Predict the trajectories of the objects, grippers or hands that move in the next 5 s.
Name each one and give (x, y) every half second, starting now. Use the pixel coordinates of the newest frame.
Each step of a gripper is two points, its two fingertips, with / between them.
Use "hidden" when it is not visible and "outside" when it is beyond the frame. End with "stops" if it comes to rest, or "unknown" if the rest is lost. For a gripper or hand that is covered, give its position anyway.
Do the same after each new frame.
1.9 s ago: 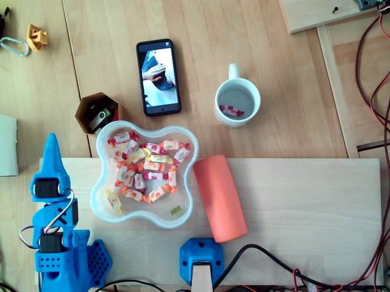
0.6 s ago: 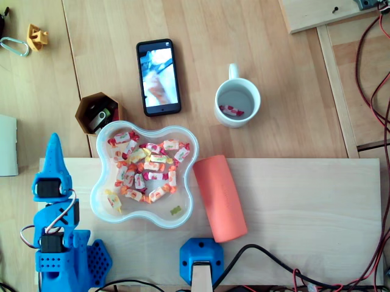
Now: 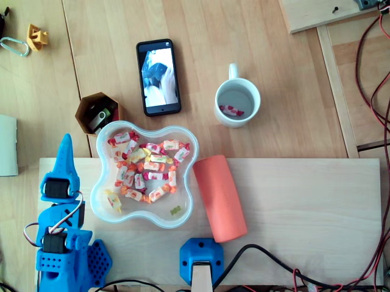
white candy with orange wrapper ends: (151, 166) (151, 166) (151, 166) (151, 166) (151, 166) (151, 166) (151, 166) (154, 165) (156, 164) (160, 166) (160, 166)
gripper: (69, 134)/(69, 134) (61, 133)/(61, 133) (78, 169)/(78, 169) (137, 188)/(137, 187) (150, 168)/(150, 166) (145, 171)/(147, 164) (144, 172)/(144, 171) (143, 175)/(143, 174) (147, 170)/(147, 170) (157, 150)/(157, 150) (141, 176)/(141, 176)

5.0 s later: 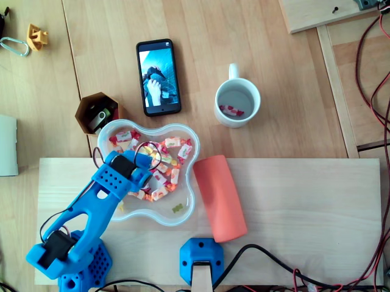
gripper: (141, 176)/(141, 176) (145, 181)/(145, 181) (149, 189)/(157, 183) (143, 195)/(152, 192) (139, 197)/(149, 194) (149, 183)/(159, 181) (143, 174)/(153, 172) (137, 183)/(147, 181) (136, 184)/(147, 181) (141, 179)/(151, 177) (141, 179)/(147, 178)

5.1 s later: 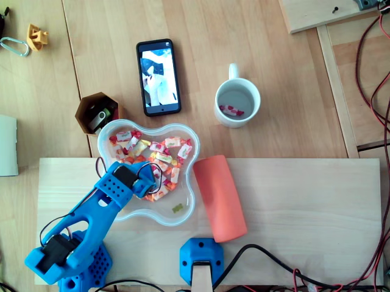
white candy with pink wrapper ends: hidden hidden hidden (160, 155) (166, 132) (217, 131) (231, 105) (234, 100) stops
gripper: (141, 179)/(147, 178) (146, 172)/(151, 170) (150, 164)/(155, 163) (155, 150)/(160, 148) (167, 127)/(169, 123) (220, 129)/(223, 126) (238, 104)/(240, 101) (225, 82)/(226, 79) (233, 92)/(235, 89) (238, 97)/(240, 95) (238, 97)/(241, 94)

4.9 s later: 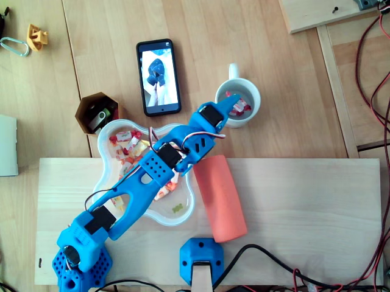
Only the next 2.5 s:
white candy with pink wrapper ends: (238, 103) (229, 97) stops
gripper: (238, 97)/(240, 94) (238, 97)/(241, 93) (236, 96)/(239, 92) (189, 82)/(191, 76) (150, 79)/(150, 73) (61, 151)/(57, 145)

